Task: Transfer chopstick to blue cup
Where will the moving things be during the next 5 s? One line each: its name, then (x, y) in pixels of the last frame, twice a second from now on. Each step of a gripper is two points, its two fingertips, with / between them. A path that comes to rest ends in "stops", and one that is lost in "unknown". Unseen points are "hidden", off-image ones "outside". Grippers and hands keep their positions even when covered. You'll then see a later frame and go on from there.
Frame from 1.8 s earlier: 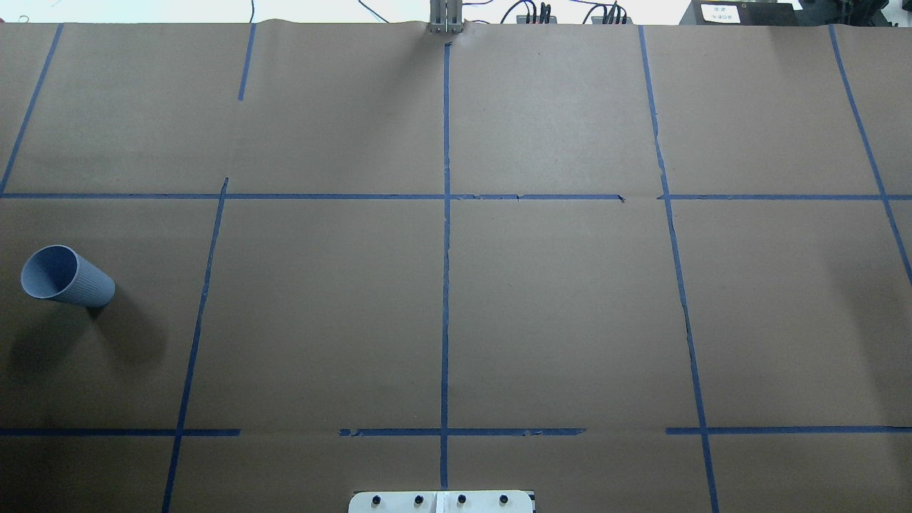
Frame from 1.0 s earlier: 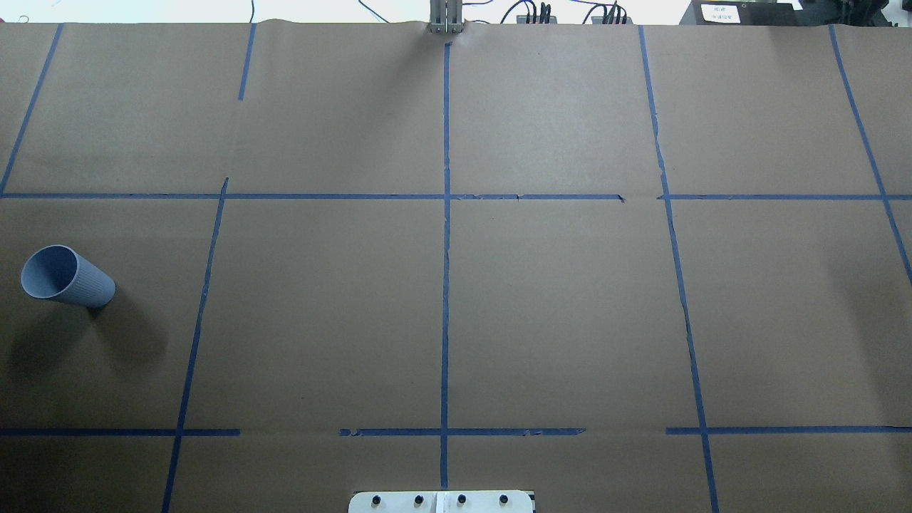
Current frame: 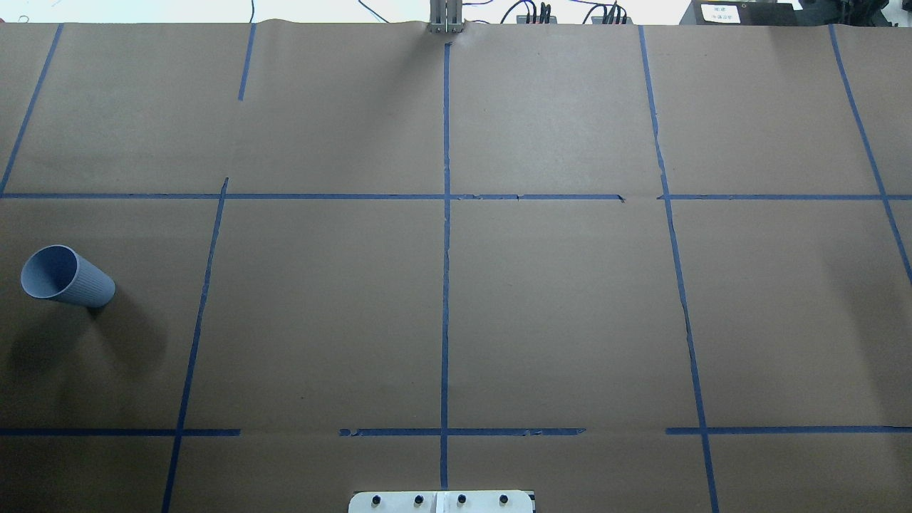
blue cup: (67, 276) (67, 276) (68, 276) (70, 276) (99, 260) (170, 219) (234, 211) (391, 253) (433, 273) stops
robot's left gripper: outside outside/(10, 228) outside/(46, 271) (13, 279)/(56, 282) (54, 274)/(59, 274) (124, 224)/(127, 224) (287, 223)/(290, 222) (397, 260)/(400, 260) (407, 279)/(410, 278) (413, 280)/(416, 280) (396, 274)/(434, 270)

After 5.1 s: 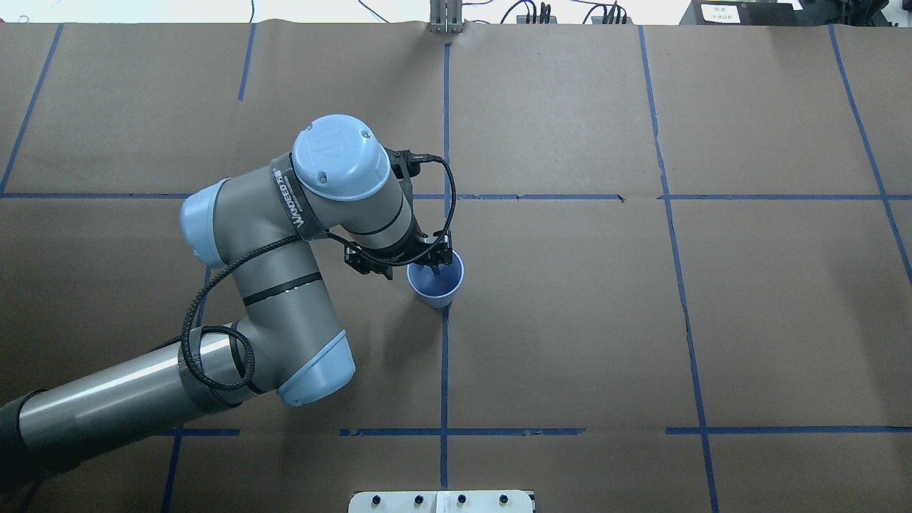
robot's left gripper: (383, 264)/(432, 259) (246, 212)/(307, 219) (19, 158)/(74, 179) outside outside outside outside stops

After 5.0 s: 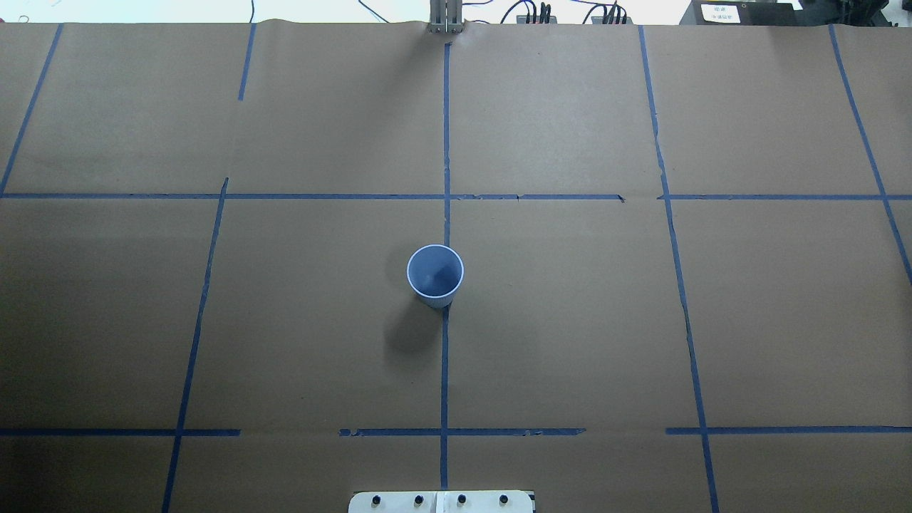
pink chopstick: hidden hidden hidden hidden hidden (616, 167) (550, 186) (487, 206) (475, 223) (463, 239) (449, 247)
robot's right gripper: outside outside outside outside (840, 78)/(845, 78) (641, 105)/(648, 106) (520, 143)/(527, 144) (499, 151)/(506, 153) (479, 174)/(486, 176) (470, 200)/(476, 201) (467, 211)/(474, 213)

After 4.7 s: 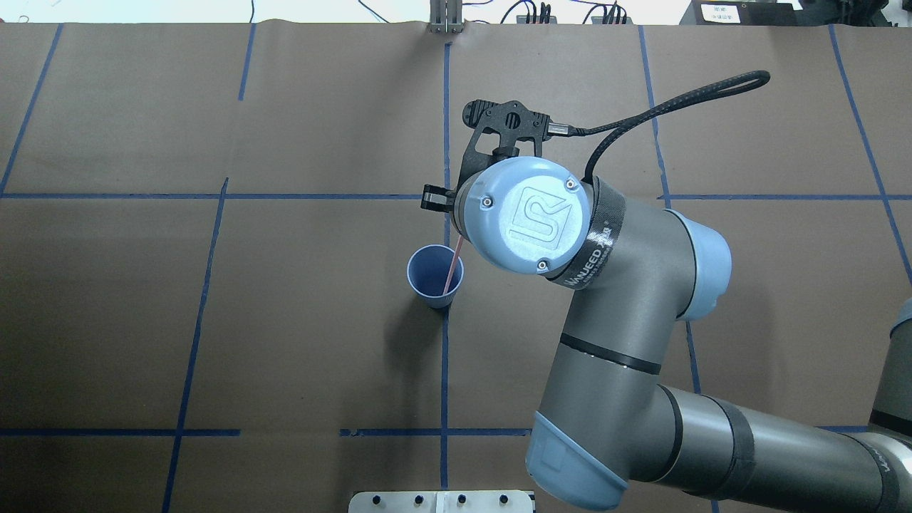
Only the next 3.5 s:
pink chopstick: (457, 247) (442, 247) (432, 245) stops
robot's right gripper: (468, 208)/(474, 209) (460, 210)/(481, 214) (456, 186)/(519, 198) (569, 158)/(635, 157) (713, 144)/(774, 132) (890, 192)/outside outside outside

